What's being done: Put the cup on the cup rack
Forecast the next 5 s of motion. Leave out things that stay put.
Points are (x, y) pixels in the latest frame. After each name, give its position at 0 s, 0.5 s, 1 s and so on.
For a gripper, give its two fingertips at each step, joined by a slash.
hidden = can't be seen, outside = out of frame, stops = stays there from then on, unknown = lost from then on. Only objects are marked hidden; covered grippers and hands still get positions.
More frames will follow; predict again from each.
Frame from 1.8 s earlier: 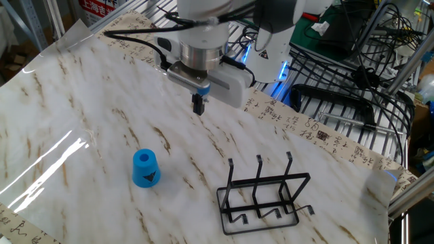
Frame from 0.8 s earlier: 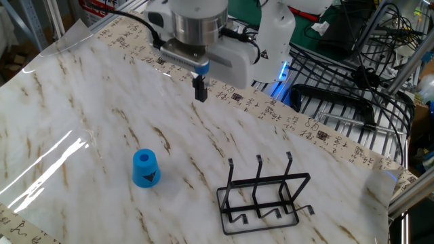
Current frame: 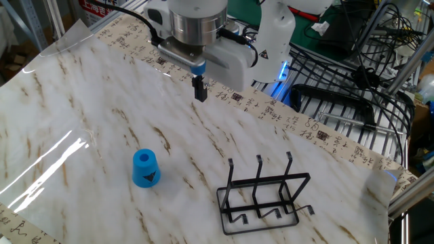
gripper: (201, 99)/(201, 99) (201, 99)/(201, 99) (200, 98)/(200, 98) (202, 98)/(202, 98) (208, 83)/(208, 83) (198, 84)/(198, 84) (187, 103)/(187, 103) (178, 128)/(178, 128) (173, 143)/(173, 143) (166, 156)/(166, 156) (165, 157)/(165, 157)

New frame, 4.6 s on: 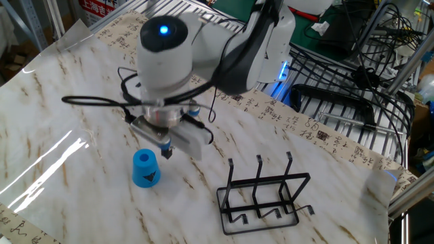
gripper: (166, 156)/(166, 156) (165, 157)/(165, 157) (165, 157)/(165, 157) (165, 156)/(165, 156) (158, 155)/(158, 155) (145, 154)/(145, 154) stops

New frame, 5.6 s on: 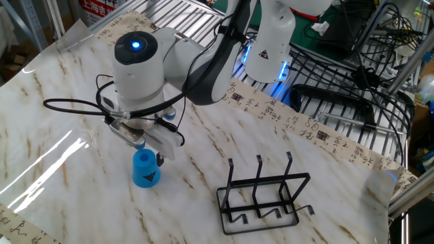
blue plastic cup: (146, 169) (146, 169) (146, 169) (146, 169) (146, 169) (146, 169) (146, 169) (146, 170) (146, 170) (146, 170) (153, 162)
gripper: (147, 154)/(147, 154) (135, 146)/(160, 164) (136, 148)/(160, 165) (136, 150)/(160, 168) (135, 152)/(160, 169) (135, 155)/(159, 172) (135, 155)/(159, 172) (135, 155)/(159, 172) (135, 155)/(159, 172) (140, 158)/(155, 168) (146, 148)/(161, 160)

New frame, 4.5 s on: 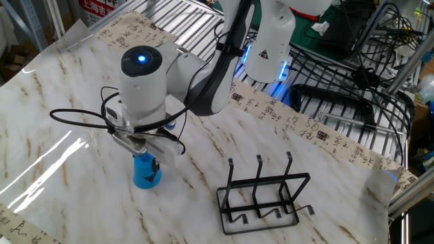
blue plastic cup: (146, 170) (153, 162) (168, 150) (187, 141) (189, 141) (191, 140) (192, 140) (194, 140) (203, 140) (217, 142) (228, 146)
gripper: (140, 158)/(155, 168) (146, 148)/(161, 160) (157, 138)/(171, 150) (179, 126)/(192, 140) (184, 125)/(196, 139) (185, 125)/(196, 139) (183, 125)/(196, 138) (182, 126)/(198, 137) (200, 127)/(215, 139) (212, 128)/(226, 141) (220, 131)/(234, 145)

